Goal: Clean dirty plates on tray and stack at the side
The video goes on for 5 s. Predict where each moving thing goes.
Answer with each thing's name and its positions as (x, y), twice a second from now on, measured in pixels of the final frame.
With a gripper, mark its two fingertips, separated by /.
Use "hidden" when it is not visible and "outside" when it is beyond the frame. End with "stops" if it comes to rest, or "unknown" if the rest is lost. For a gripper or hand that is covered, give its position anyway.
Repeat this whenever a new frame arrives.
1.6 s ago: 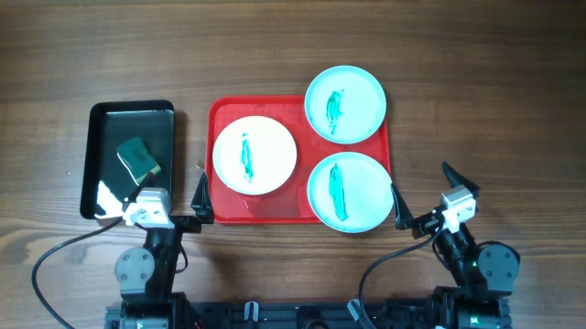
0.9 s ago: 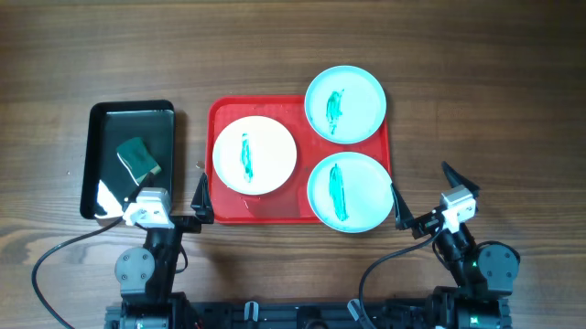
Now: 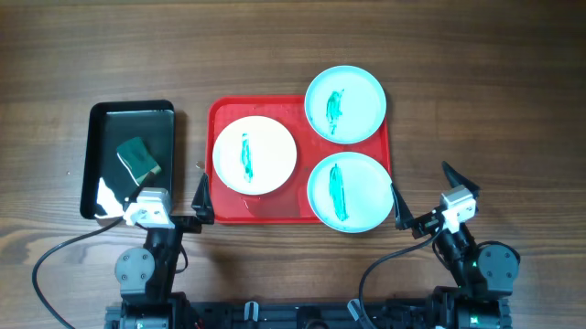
robot's left gripper: (157, 176)/(205, 174) (162, 172)/(211, 175) (149, 153)/(201, 153) (149, 132)/(198, 123) (152, 128)/(200, 118) (131, 139)/(173, 115) (130, 146)/(169, 117) (129, 164)/(152, 141) (127, 163)/(140, 152) (133, 167)/(143, 159) (141, 175)/(151, 167)
robot's right gripper: (393, 184)/(441, 163) (397, 179)/(444, 160) (388, 145)/(427, 113) (335, 111)/(365, 101) (284, 124)/(320, 110) (286, 140)/(304, 137) (294, 146)/(305, 144) (295, 145)/(295, 145) stops

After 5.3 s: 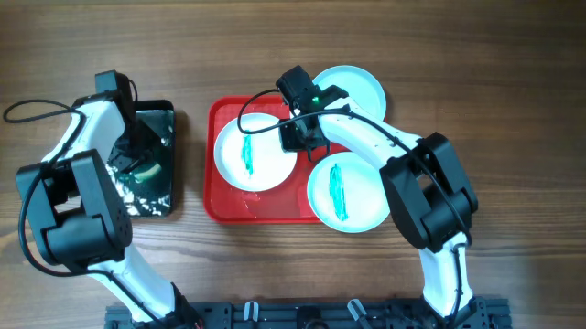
green and yellow sponge: (142, 165) (186, 135) (237, 137) (252, 161) (261, 165) (248, 152) (257, 157) (266, 162) (271, 164) (274, 164) (267, 148)
robot's left gripper: (146, 171)/(146, 171) (164, 135)/(164, 135) (239, 138)/(239, 138) (252, 159)/(252, 159) (269, 161)/(269, 161) (250, 153)/(250, 153) (276, 138)/(277, 138) (244, 163)/(244, 163) (271, 134)/(271, 134) (258, 169)/(258, 169) (267, 136)/(267, 136)

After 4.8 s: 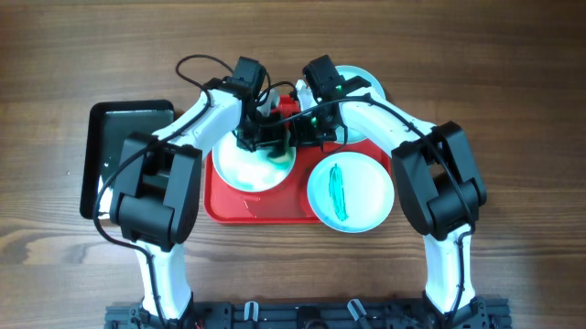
white plate: (254, 154) (260, 150) (267, 147) (273, 127) (286, 111) (291, 116) (283, 146) (402, 97) (435, 130) (442, 148) (442, 148)
green and yellow sponge: (280, 153) (242, 140) (204, 127) (194, 126) (194, 125) (194, 125) (195, 125) (209, 121) (222, 119) (234, 116) (235, 116)
robot's left gripper: (282, 145)/(282, 145) (217, 137)/(217, 137) (194, 120)/(194, 120) (190, 120)/(191, 120) (191, 120)/(191, 120) (191, 120)/(191, 120) (191, 120)/(191, 120) (206, 115)/(206, 115) (214, 112)/(214, 112) (232, 107)/(232, 107) (232, 107)/(232, 107)
robot's right gripper: (292, 144)/(292, 144) (293, 145)/(293, 145) (304, 145)/(304, 145) (306, 125)/(307, 125) (312, 104)/(313, 104) (316, 99)/(316, 99) (313, 123)/(313, 123) (448, 103)/(448, 103) (481, 164)/(482, 165) (452, 142)/(470, 156) (388, 187)/(402, 190)

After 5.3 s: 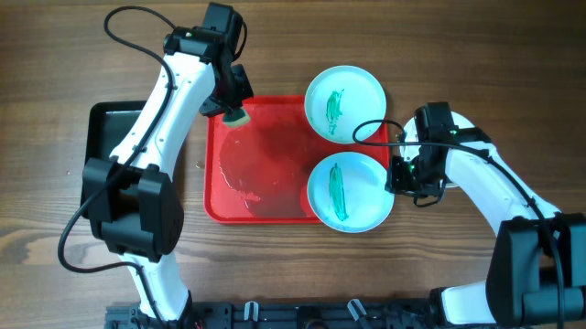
light blue plate: (351, 192) (344, 191) (288, 169) (270, 162) (269, 161) (267, 159) (266, 159) (266, 160) stops
green and yellow sponge: (235, 116) (235, 116) (235, 116) (236, 117) (248, 141) (260, 169) (251, 164) (271, 171) (267, 164) (276, 177) (252, 167)
robot's left gripper: (232, 107)/(232, 107) (232, 107)/(232, 107) (232, 107)/(232, 107) (232, 107)/(232, 107) (243, 145)/(243, 145) (272, 158)/(272, 158) (254, 157)/(254, 157) (282, 154)/(282, 154) (252, 170)/(252, 170) (289, 155)/(289, 155) (251, 161)/(251, 161)
robot's right gripper: (388, 189)/(398, 191) (389, 198)/(389, 198) (317, 156)/(317, 156) (303, 160)/(316, 161) (307, 157)/(307, 157) (308, 156)/(308, 156) (306, 157)/(306, 157) stops

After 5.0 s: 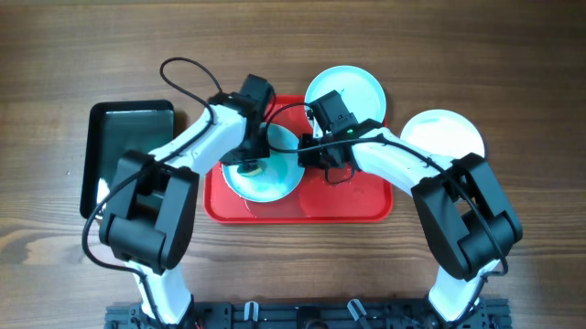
green and yellow sponge: (250, 166) (281, 161) (277, 142) (274, 143) (279, 146) (277, 160) (270, 180) (262, 176) (269, 149) (278, 142) (271, 137)
robot's left gripper: (253, 162)/(253, 162) (282, 150)/(282, 150) (276, 136)/(276, 136) (274, 142)/(274, 142) (263, 133)/(263, 133) (269, 174)/(269, 174) (255, 165)/(255, 165) (273, 168)/(273, 168) (259, 144)/(259, 144) (274, 144)/(274, 144) (283, 127)/(283, 126)

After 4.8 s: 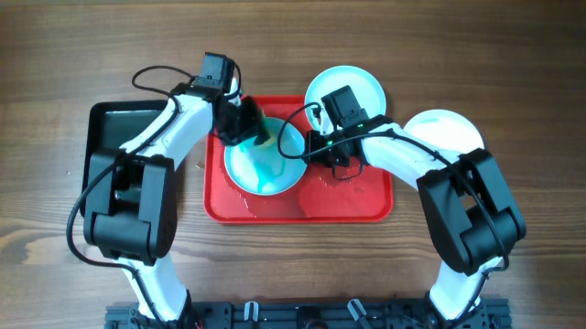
light blue plate: (266, 156) (266, 159) (266, 159) (265, 160) (263, 158) (264, 158) (264, 158) (262, 165) (261, 161) (280, 151) (300, 140)
green and yellow sponge: (259, 133) (288, 143) (266, 143) (265, 160) (250, 164) (271, 164) (267, 151) (281, 177) (241, 148) (231, 134) (221, 119)
robot's left gripper: (264, 131)/(264, 131) (286, 138)/(286, 138) (263, 140)/(263, 140) (277, 141)/(277, 141) (233, 166)/(233, 166) (293, 170)/(293, 170) (271, 146)/(271, 146) (286, 170)/(287, 169) (237, 144)/(238, 144) (209, 105)/(209, 105) (210, 105)/(211, 105)
robot's right gripper: (305, 158)/(305, 158) (305, 158)/(305, 158) (305, 158)/(305, 158) (305, 158)/(305, 158) (302, 159)/(302, 159) (304, 158)/(305, 158) (304, 158)/(305, 158) (302, 159)/(302, 159) (302, 159)/(302, 159) (298, 163)/(298, 163) (351, 130)/(352, 130)

